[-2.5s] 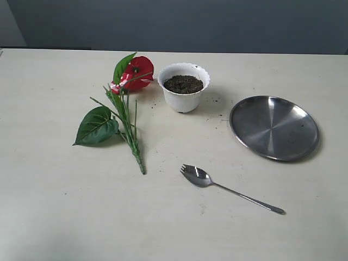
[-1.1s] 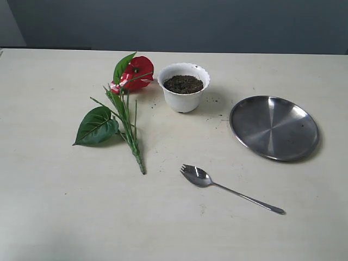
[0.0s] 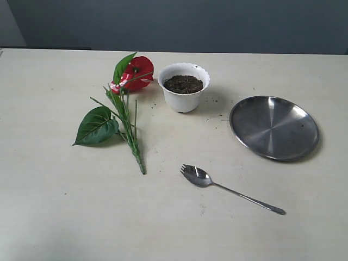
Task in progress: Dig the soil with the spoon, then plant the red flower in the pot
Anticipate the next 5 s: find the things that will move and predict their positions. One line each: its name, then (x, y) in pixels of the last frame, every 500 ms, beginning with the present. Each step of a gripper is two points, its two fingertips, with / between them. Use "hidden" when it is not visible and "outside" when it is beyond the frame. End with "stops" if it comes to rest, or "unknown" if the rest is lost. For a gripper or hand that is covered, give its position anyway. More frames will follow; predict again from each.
robot's right gripper: outside (269, 79)/(269, 79) (230, 147)/(230, 147) (223, 176)/(227, 170) (220, 190)/(226, 177) (220, 189)/(223, 175) (217, 189)/(221, 175) (215, 187)/(219, 174) (214, 186)/(218, 173) (215, 192)/(219, 179) (213, 193)/(218, 180)

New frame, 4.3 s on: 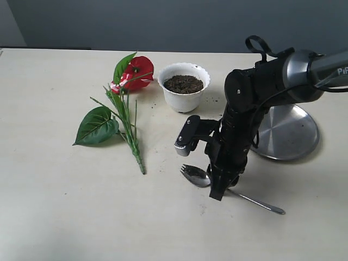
metal spork spoon: (232, 190) (232, 190) (232, 190) (232, 190) (232, 190) (232, 190) (232, 188) (234, 187) (235, 165) (248, 106) (250, 66)
robot's right gripper: (215, 193)/(219, 180) (214, 193)/(218, 180) (213, 193)/(218, 180) (213, 194)/(219, 181) (213, 194)/(219, 181) (213, 194)/(219, 181) (213, 194)/(219, 182) (218, 188)/(218, 187) (219, 163)/(220, 161) (232, 101)/(233, 99) (235, 57)/(235, 55)

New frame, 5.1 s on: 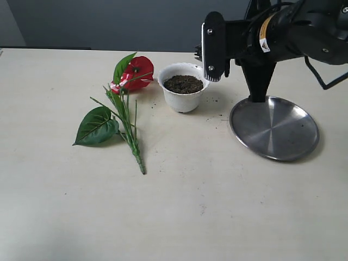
metal spork spoon: (250, 59) (250, 54) (249, 50) (248, 43) (241, 26) (228, 22) (213, 20) (214, 22) (202, 31) (190, 41) (186, 45)
robot's right gripper: (237, 53)/(237, 51) (230, 32)/(229, 30) (231, 35)/(231, 33) (241, 40)/(240, 37) (237, 31)/(236, 29) (231, 36)/(229, 35) (211, 26)/(209, 26) (216, 23)/(215, 22) (199, 33)/(198, 33) (191, 48)/(190, 48) (187, 52)/(185, 52)

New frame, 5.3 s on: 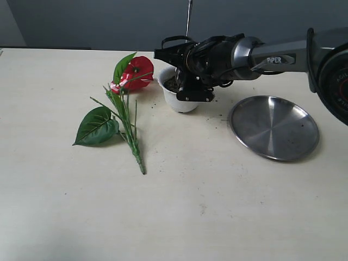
metal spork spoon: (184, 47) (184, 49) (183, 52) (186, 39) (186, 41) (185, 50) (186, 53) (184, 42) (183, 45) (186, 45) (187, 49)
robot's right gripper: (187, 54)/(185, 54) (188, 62)/(186, 62) (186, 60)/(184, 60) (183, 42)/(182, 42) (187, 53)/(186, 52) (187, 54)/(185, 54) (189, 61)/(187, 61) (185, 43)/(183, 43) (186, 52)/(185, 52) (189, 51)/(187, 51) (193, 60)/(192, 60)

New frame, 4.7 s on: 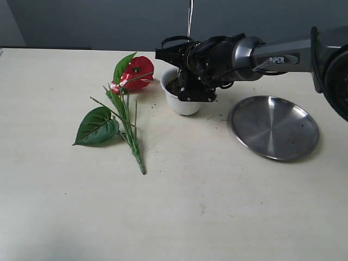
metal spork spoon: (187, 45) (187, 51) (185, 43) (181, 44) (181, 44) (182, 45) (184, 42) (187, 37) (194, 33) (203, 33) (211, 37)
robot's right gripper: (189, 53)/(187, 53) (191, 63)/(190, 63) (185, 46)/(184, 46) (182, 51)/(181, 51) (183, 52)/(182, 52) (185, 52)/(183, 52) (188, 60)/(187, 60) (188, 48)/(187, 48) (202, 37)/(200, 37) (201, 38)/(200, 37) (207, 42)/(206, 41)

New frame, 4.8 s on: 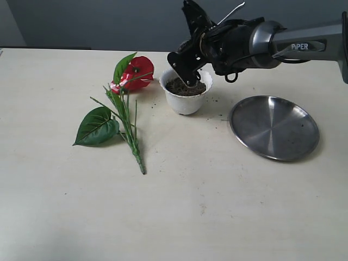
metal spork spoon: (209, 34) (213, 42) (217, 51) (209, 56) (204, 64) (204, 65) (204, 65) (202, 64) (200, 60) (199, 48) (207, 32)
robot's right gripper: (205, 37)/(204, 36) (208, 48)/(207, 46) (213, 55)/(213, 53) (200, 60)/(200, 58) (198, 65)/(199, 64) (203, 67)/(203, 65) (200, 66)/(201, 65) (196, 65)/(196, 64) (198, 66)/(199, 64) (195, 37)/(197, 35) (194, 22)/(196, 22)

